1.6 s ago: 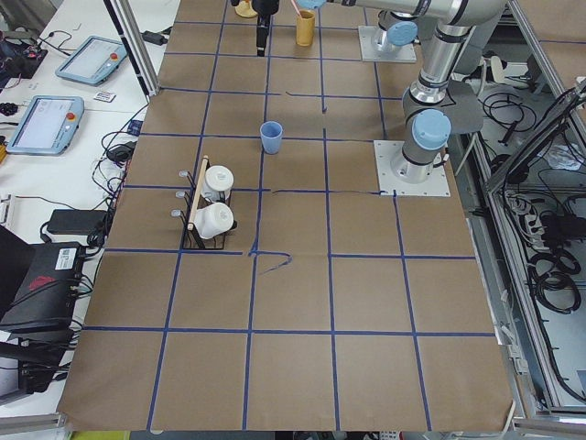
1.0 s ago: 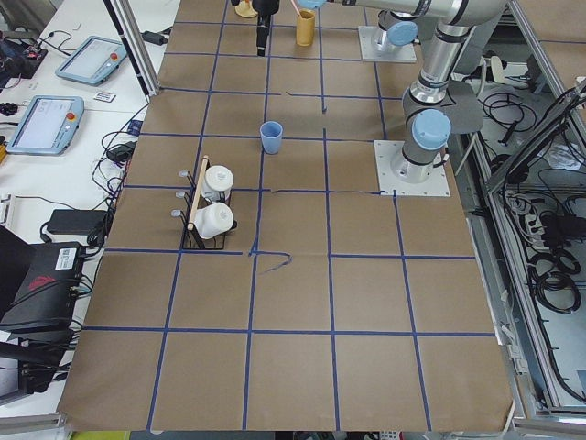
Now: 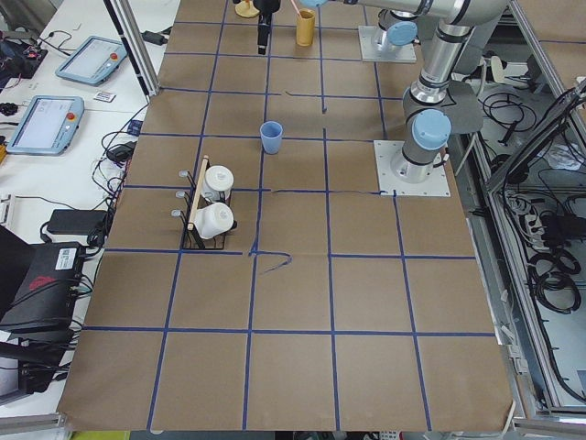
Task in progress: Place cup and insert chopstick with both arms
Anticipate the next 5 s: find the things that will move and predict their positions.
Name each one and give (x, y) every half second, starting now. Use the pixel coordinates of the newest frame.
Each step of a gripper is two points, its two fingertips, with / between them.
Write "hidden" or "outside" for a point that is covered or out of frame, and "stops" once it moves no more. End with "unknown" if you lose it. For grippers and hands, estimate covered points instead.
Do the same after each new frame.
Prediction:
light blue cup: (271, 137) (271, 137) (271, 137) (271, 137) (271, 137) (271, 137) (271, 137) (267, 126) (262, 109) (257, 93) (253, 85)
robot's left gripper: (262, 56)/(264, 38) (263, 57)/(264, 38) (261, 60)/(263, 41) (260, 62)/(262, 43) (260, 97)/(263, 79) (268, 131)/(272, 113) (272, 137)/(274, 125) (270, 127)/(270, 126) (270, 100)/(270, 99) (258, 81)/(258, 80) (253, 75)/(253, 74)
robot's right gripper: outside outside outside outside outside outside outside outside (289, 3)/outside stops

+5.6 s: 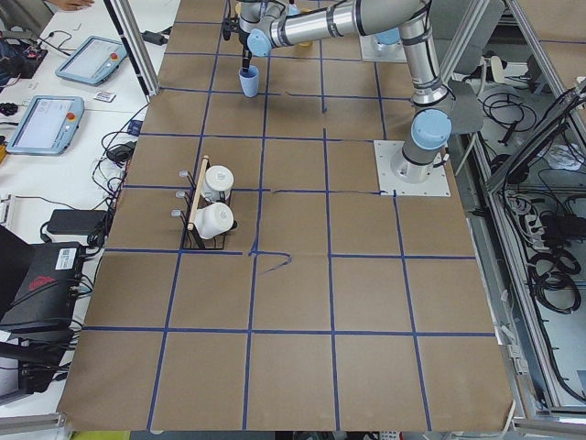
pink chopstick: hidden hidden (300, 10) (287, 10) (261, 10) (251, 21) (249, 38) (247, 56) (243, 62) (239, 66) (238, 68)
robot's left gripper: (246, 72)/(246, 64) (244, 53)/(245, 36) (259, 51)/(258, 34) (281, 59)/(281, 43) (274, 61)/(277, 44) (269, 59)/(271, 41) stops
robot's right gripper: (292, 5)/(292, 0) (292, 3)/(292, 1) outside outside outside outside (235, 21)/(235, 20) (242, 36)/(242, 34) (243, 47)/(243, 45) (241, 38)/(241, 29) outside

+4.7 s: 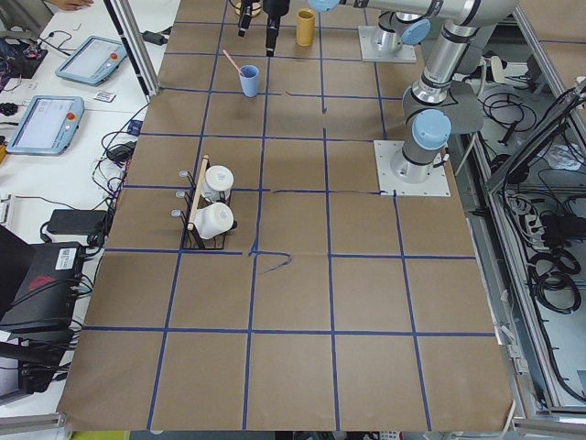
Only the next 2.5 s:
robot's right gripper: (240, 26)/(240, 15) outside outside outside outside outside

